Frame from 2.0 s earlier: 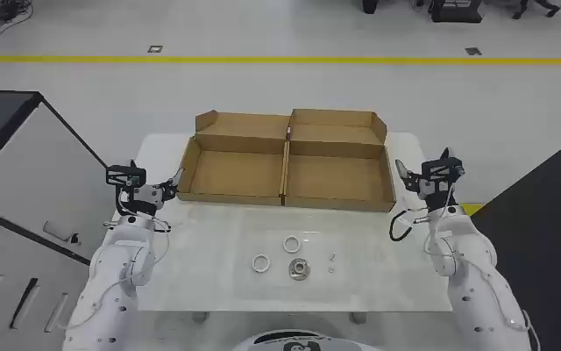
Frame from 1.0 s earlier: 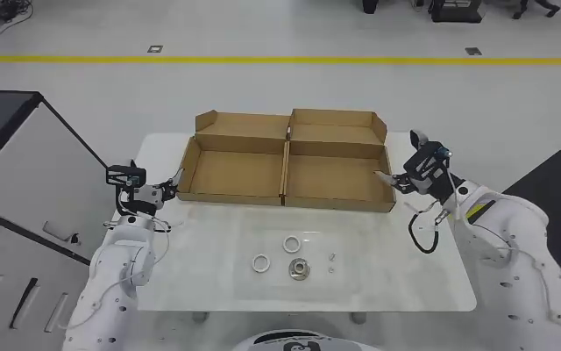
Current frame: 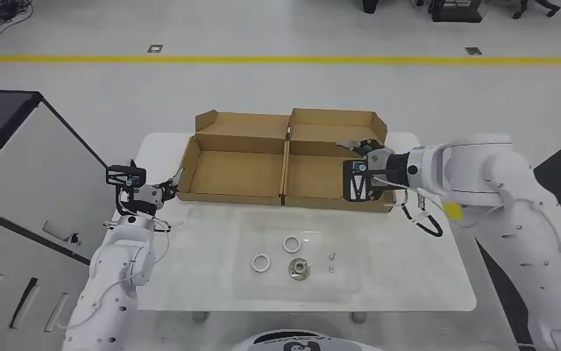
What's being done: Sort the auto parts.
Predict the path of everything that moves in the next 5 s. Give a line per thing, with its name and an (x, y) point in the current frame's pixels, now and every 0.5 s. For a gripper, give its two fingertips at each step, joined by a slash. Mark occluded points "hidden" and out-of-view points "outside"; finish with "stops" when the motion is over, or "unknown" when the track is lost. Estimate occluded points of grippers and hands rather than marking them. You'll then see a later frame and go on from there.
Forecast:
robot's right gripper: (343, 204)/(341, 139) (359, 230)/(331, 167) (345, 255)/(312, 191) (333, 258)/(311, 197) (334, 264)/(316, 203) (335, 264)/(316, 203) (333, 272)/(315, 211) (329, 289)/(318, 230) (331, 293)/(325, 237) (332, 286)/(328, 231) (336, 278)/(336, 230)

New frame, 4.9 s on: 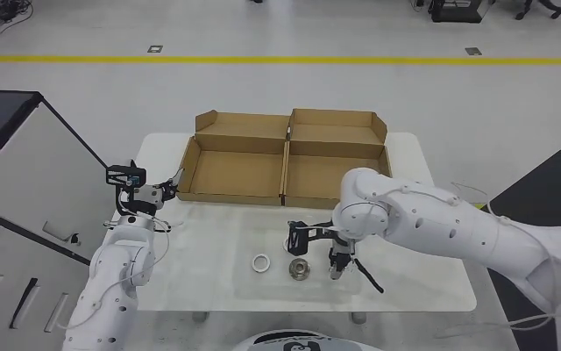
small silver bolt: hidden hidden hidden hidden hidden (323, 249) (314, 250) (322, 242) (324, 234) stops
robot's right gripper: (336, 282)/(335, 229) (334, 266)/(335, 237) (330, 265)/(332, 240) (331, 263)/(333, 242) (332, 251)/(332, 250) (325, 244)/(325, 244) (317, 246)/(317, 245) (329, 240)/(329, 239) (326, 227)/(326, 226) stops

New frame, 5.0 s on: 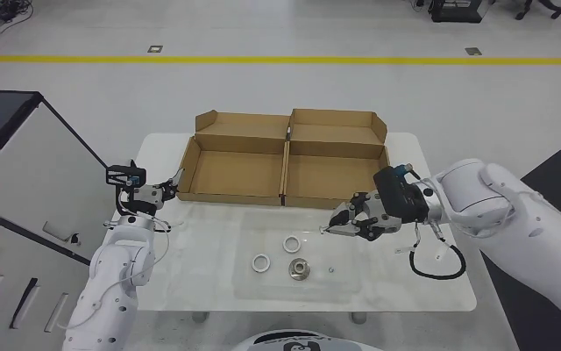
small silver bolt: (323, 230) (323, 230) (318, 226) (313, 221) (318, 206) (352, 195) (361, 206) (401, 211) (419, 217) (439, 229) (406, 236)
robot's right gripper: (326, 227)/(326, 227) (326, 227)/(326, 227) (326, 227)/(326, 227) (316, 231)/(315, 230) (315, 201)/(314, 200) (355, 189)/(353, 188) (355, 200)/(353, 198) (395, 208)/(393, 206) (416, 214)/(414, 213) (422, 225)/(420, 224) (406, 236)/(404, 234)

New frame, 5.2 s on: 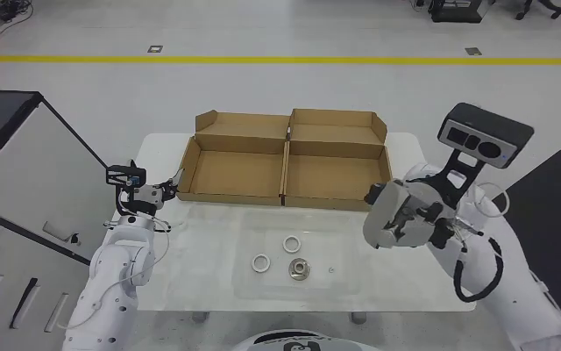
small silver bolt: (387, 238) (429, 259) (442, 273) (440, 270) (417, 236) (360, 152) (382, 154) (378, 152) (372, 156) (371, 157) (365, 149)
robot's right gripper: (385, 233)/(384, 232) (428, 258)/(425, 256) (436, 265)/(434, 263) (436, 265)/(434, 263) (398, 220)/(396, 219) (363, 148)/(363, 148) (391, 157)/(391, 157) (383, 142)/(384, 142) (377, 155)/(377, 155) (377, 155)/(377, 155) (368, 146)/(369, 145)

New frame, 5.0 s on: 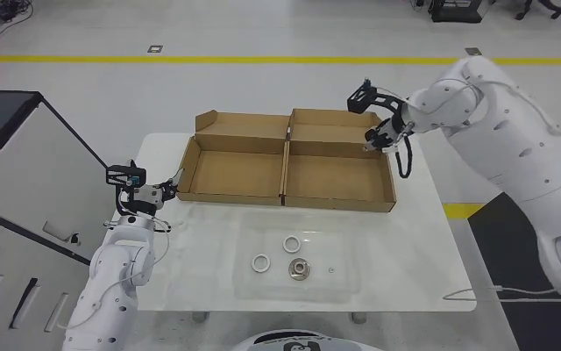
small silver bolt: (365, 149) (349, 161) (347, 169) (347, 175) (351, 177) (354, 180) stops
robot's right gripper: (368, 146)/(369, 145) (351, 159)/(352, 158) (344, 168)/(344, 167) (351, 173)/(352, 172) (355, 179)/(356, 179) (358, 180)/(358, 180) (348, 186)/(368, 173) (343, 174)/(374, 151) (330, 165)/(353, 133) (328, 168)/(349, 135) (315, 187)/(327, 144)

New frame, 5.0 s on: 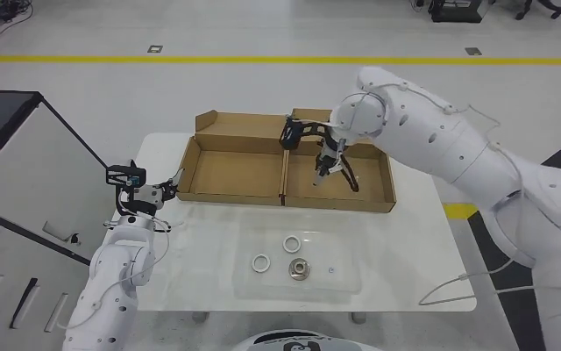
robot's right gripper: (315, 187)/(327, 144) (318, 215)/(324, 165) (319, 217)/(324, 167) (318, 249)/(318, 195) (317, 260)/(318, 209) (317, 260)/(318, 209) (315, 266)/(317, 215) (313, 269)/(320, 221) (316, 270)/(320, 223) stops

